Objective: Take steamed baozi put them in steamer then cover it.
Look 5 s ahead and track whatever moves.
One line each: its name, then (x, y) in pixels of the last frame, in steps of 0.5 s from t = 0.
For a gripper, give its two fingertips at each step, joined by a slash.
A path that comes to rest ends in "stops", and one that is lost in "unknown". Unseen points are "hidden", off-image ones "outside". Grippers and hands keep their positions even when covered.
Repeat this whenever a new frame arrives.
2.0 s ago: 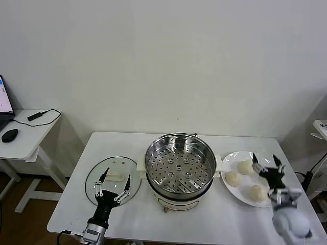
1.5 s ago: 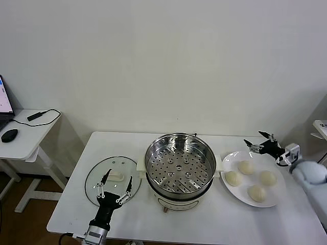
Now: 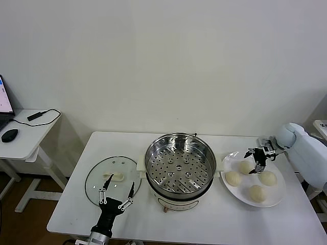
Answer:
white baozi: (246, 167) (246, 167) (242, 157) (220, 137) (192, 135) (181, 146) (177, 151) stops
robot's right gripper: (247, 158)/(251, 174) (246, 161)/(250, 175) (244, 151)/(249, 163) (208, 122)/(219, 133) (182, 137)/(196, 142) (175, 146)/(190, 149) (172, 151)/(190, 153) (183, 137)/(202, 144) (223, 136)/(235, 152) (233, 157)/(242, 173) (233, 167)/(240, 184)

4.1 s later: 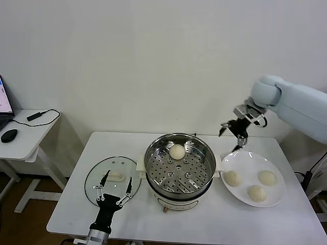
white baozi: (233, 178) (233, 178) (233, 178) (234, 175) (228, 162) (208, 142) (180, 150) (168, 159) (160, 165) stops
robot's right gripper: (227, 140)/(239, 157) (233, 160)/(241, 176) (233, 168)/(240, 185) (233, 171)/(238, 184) (233, 151)/(240, 163) (200, 135)/(209, 148) (177, 146)/(185, 159) (164, 155)/(171, 168) (159, 157)/(167, 172) (169, 144)/(178, 161) (224, 139)/(236, 157)

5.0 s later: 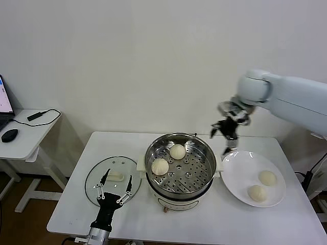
white baozi: (257, 193) (257, 193) (257, 193) (257, 193) (253, 190) (230, 172) (208, 155) (192, 163) (184, 178) (182, 183) (181, 183)
robot's right gripper: (224, 139)/(236, 157) (253, 163)/(265, 181) (254, 176)/(264, 194) (255, 182)/(264, 200) (255, 185)/(263, 200) (243, 163)/(252, 176) (204, 139)/(219, 149) (183, 165)/(200, 167) (178, 180)/(195, 178) (175, 183)/(194, 180) (185, 156)/(206, 160)

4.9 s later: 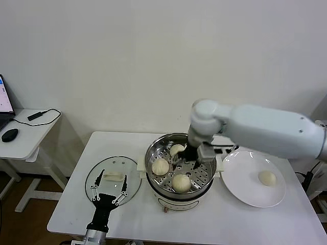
white baozi: (267, 178) (267, 178) (267, 178) (267, 178) (267, 178) (266, 173) (246, 165) (213, 158) (198, 159) (197, 163) (197, 164)
robot's right gripper: (179, 164)/(200, 165) (225, 135)/(240, 150) (261, 150)/(270, 166) (270, 168)/(277, 185) (270, 170)/(276, 187) (270, 169)/(275, 182) (245, 144)/(252, 157) (207, 144)/(216, 158) (198, 152)/(206, 166) (198, 156)/(206, 170) (196, 152)/(205, 169)

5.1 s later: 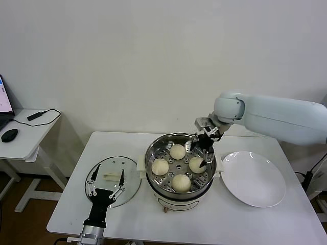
glass lid with white handle: (113, 182) (113, 182) (113, 182) (113, 182) (113, 182) (113, 182) (113, 182) (113, 182) (113, 182) (109, 180) (98, 169)
robot's left gripper: (99, 165)/(123, 170) (99, 160)/(124, 166) (96, 157)/(120, 164) (97, 165)/(111, 175) (105, 172)/(110, 183) (108, 169)/(111, 179) (108, 165)/(111, 175) (111, 161)/(113, 172) (112, 161)/(114, 169) (113, 164)/(113, 166) (98, 153)/(98, 155)
robot's right gripper: (194, 148)/(203, 166) (174, 105)/(170, 125) (223, 87)/(204, 96) (270, 130)/(248, 129) (280, 155)/(258, 152) (282, 163)/(260, 160) (284, 165)/(261, 162) (285, 166)/(262, 162) (285, 166)/(263, 162) (286, 165)/(263, 161) (282, 163)/(260, 159)

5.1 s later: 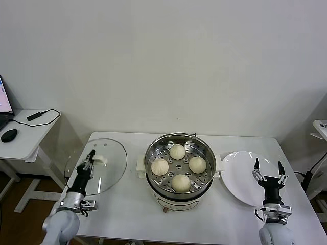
glass lid with white handle: (96, 166) (120, 143) (166, 148) (174, 153) (180, 158) (180, 161) stops
robot's left gripper: (95, 150)/(96, 152) (111, 123)/(113, 125) (161, 126)/(162, 128) (177, 134)/(177, 136) (182, 136)/(182, 138) (183, 140)/(183, 142) (183, 141)/(182, 143) (183, 142)/(182, 144) (183, 138)/(181, 148) (178, 138)/(177, 154) (148, 130)/(157, 147)

